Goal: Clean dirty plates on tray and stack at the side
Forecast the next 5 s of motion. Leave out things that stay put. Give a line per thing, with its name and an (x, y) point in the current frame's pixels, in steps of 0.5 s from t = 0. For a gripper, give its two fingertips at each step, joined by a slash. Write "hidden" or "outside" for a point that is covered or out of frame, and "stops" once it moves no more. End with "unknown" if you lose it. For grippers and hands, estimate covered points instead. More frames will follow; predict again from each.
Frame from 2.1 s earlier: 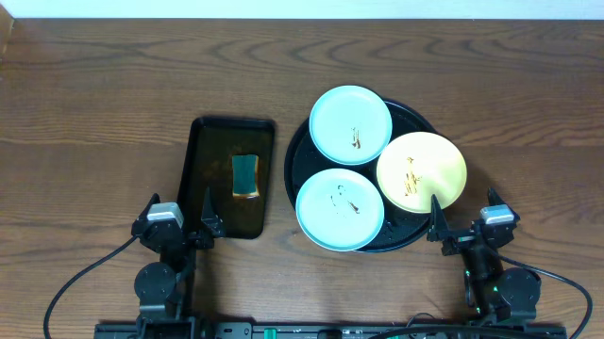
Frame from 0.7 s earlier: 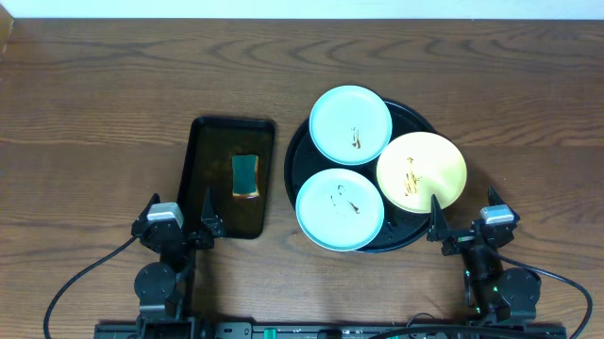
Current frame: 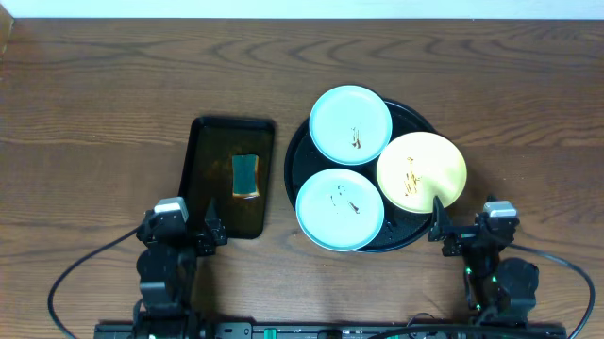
robot's left gripper: (163, 208)/(210, 201) (167, 193)/(215, 187) (185, 183)/(230, 178) (205, 164)/(247, 164) (219, 171)/(252, 171) (224, 174)/(255, 174) (232, 177)/(257, 177) (240, 177)/(248, 177) (243, 177)/(245, 177) (231, 172)/(232, 172) (236, 172)/(237, 172)
robot's right gripper: (437, 197)/(486, 195) (442, 187)/(491, 191) (435, 174)/(484, 177) (435, 174)/(484, 177) (435, 174)/(484, 177) (435, 174)/(484, 177) (435, 174)/(484, 177) (435, 174)/(484, 177) (440, 173)/(490, 178) (466, 171)/(479, 174) (450, 175)/(462, 178)

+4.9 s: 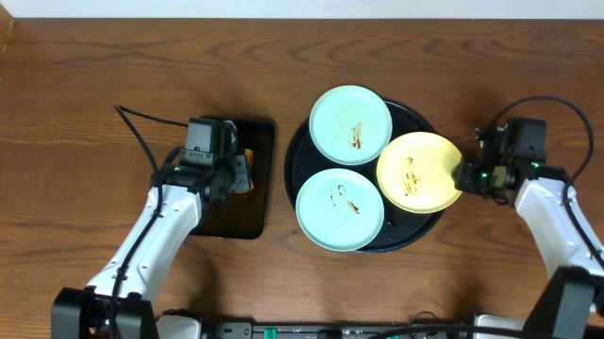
green and orange sponge: (242, 171) (242, 171) (242, 171) (242, 171) (242, 171) (242, 171) (250, 146) (241, 137) (243, 164) (254, 182) (266, 168)
robot's left gripper: (235, 172)/(237, 172) (236, 172)/(237, 172) (236, 172)/(237, 172) (236, 172)/(237, 172) (236, 172)/(237, 172) (236, 172)/(237, 172) (241, 147)/(243, 147) (228, 129)/(229, 129) (235, 165)/(237, 165) (254, 181)/(255, 180) (265, 168)/(266, 168)
robot's right gripper: (453, 173)/(465, 176) (448, 178)/(458, 181) (450, 159)/(474, 164) (464, 172)/(484, 177) (464, 179)/(464, 179) stops

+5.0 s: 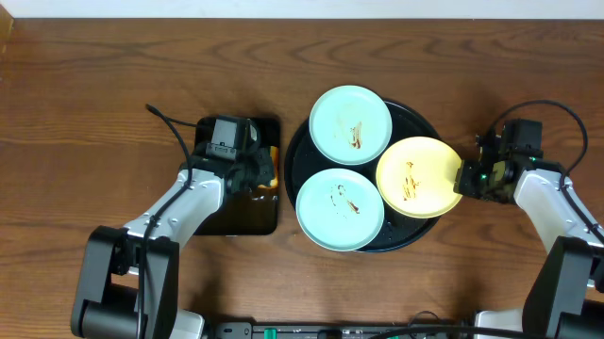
green and orange sponge: (266, 168) (259, 150) (258, 146) (258, 147) (276, 149) (361, 159) (403, 180) (411, 180) (417, 192) (409, 200) (402, 207)
yellow plate: (420, 177) (420, 177) (419, 179) (417, 182) (414, 184) (408, 188) (407, 189) (407, 190) (409, 192) stops
light blue plate with specks: (340, 209) (340, 209) (337, 208) (335, 206) (331, 204) (322, 199) stops
robot's left gripper: (265, 168)/(266, 168) (251, 150)/(253, 150) (239, 140)/(241, 140) (239, 157)/(241, 157) (259, 143)/(260, 143) (355, 153)/(356, 154) (394, 182)/(395, 183) (405, 180)/(406, 181) (411, 194)/(413, 195) (393, 180)/(395, 181) (390, 204)/(391, 205)
robot's right gripper: (462, 182)/(462, 182) (462, 182)/(462, 182) (462, 182)/(462, 182) (462, 183)/(462, 183) (451, 190)/(451, 190) (448, 192)/(448, 192) stops

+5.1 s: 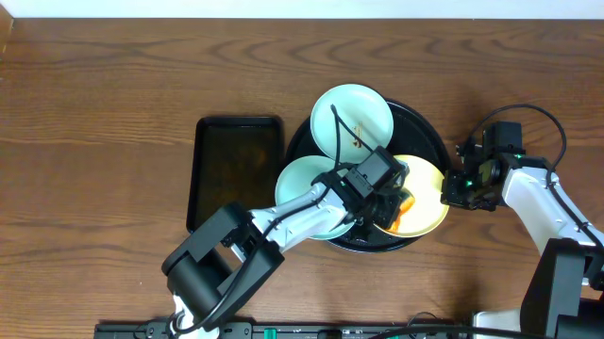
green and orange sponge: (400, 209) (395, 194) (380, 164) (397, 174) (403, 192) (413, 199) (387, 176) (380, 173) hidden hidden hidden
yellow plate: (407, 196) (406, 195) (405, 193) (406, 193) (408, 195) (409, 195) (405, 190) (404, 187) stops
robot's left gripper: (393, 211)/(394, 211) (403, 195)/(404, 196) (366, 161)/(367, 161) (387, 172)/(388, 173) (397, 193)/(398, 194) (403, 196)/(405, 197) (374, 175)/(376, 176) (346, 184)/(352, 186) (318, 175)/(320, 176) (306, 164)/(308, 165) (304, 167)/(306, 168)
robot's right gripper: (446, 196)/(446, 196) (447, 196)/(447, 196) (445, 195)/(448, 196) (446, 195)/(447, 196) (446, 196)/(447, 196) (447, 196)/(447, 196) (444, 195)/(450, 197) (440, 194)/(449, 196) (444, 195)/(444, 195) (469, 167)/(469, 167) (453, 176)/(461, 178)

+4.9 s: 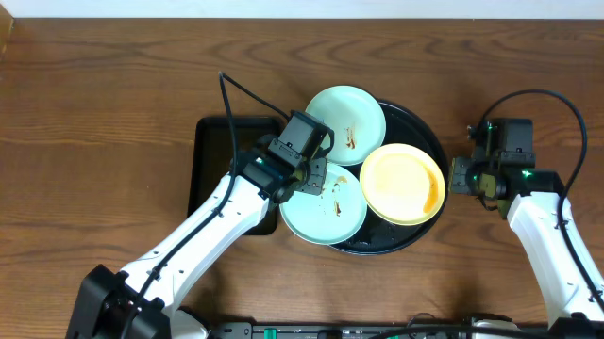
yellow plate: (402, 185) (402, 185) (400, 183) (383, 188) (390, 182) (404, 172) (418, 163) (428, 156) (427, 148) (431, 141) (435, 132)
robot's right gripper: (457, 172)/(465, 173) (421, 202)/(429, 205) (402, 220)/(412, 228) (404, 220)/(407, 223) (409, 214)/(409, 214) (434, 193)/(434, 193) (463, 162)/(463, 162) (480, 152)/(480, 152) (455, 132)/(455, 132) (454, 126)/(454, 126) (460, 126)/(460, 126)

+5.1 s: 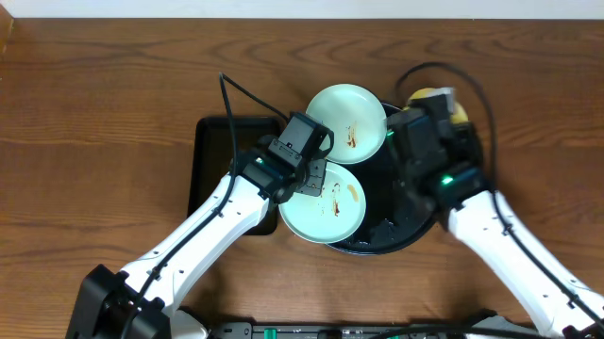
green and orange sponge: hidden hidden hidden hidden hidden hidden (335, 165) (361, 188) (367, 200) stops
yellow plate: (436, 130) (481, 143) (514, 153) (500, 153) stops
light blue plate with specks: (322, 202) (322, 202) (322, 202) (322, 202) (322, 202) (327, 205) (350, 197) (352, 200) stops
robot's left gripper: (303, 169)/(305, 169) (303, 169)/(305, 169) (303, 169)/(305, 170) (303, 169)/(305, 170) (302, 171)/(304, 172) (302, 171)/(304, 172) (316, 165)/(318, 165) (357, 188)/(359, 188) (363, 198)/(365, 198) (369, 200)/(371, 200) (360, 194)/(362, 194)
robot's right gripper: (471, 127)/(471, 127) (552, 149)/(552, 149) (553, 171)/(553, 171) (485, 147)/(495, 154) (383, 174)/(396, 175) (364, 202)/(366, 202) (395, 192)/(395, 192) (389, 197)/(389, 197) (391, 198)/(391, 198) (392, 202)/(392, 202) (395, 207)/(395, 207)

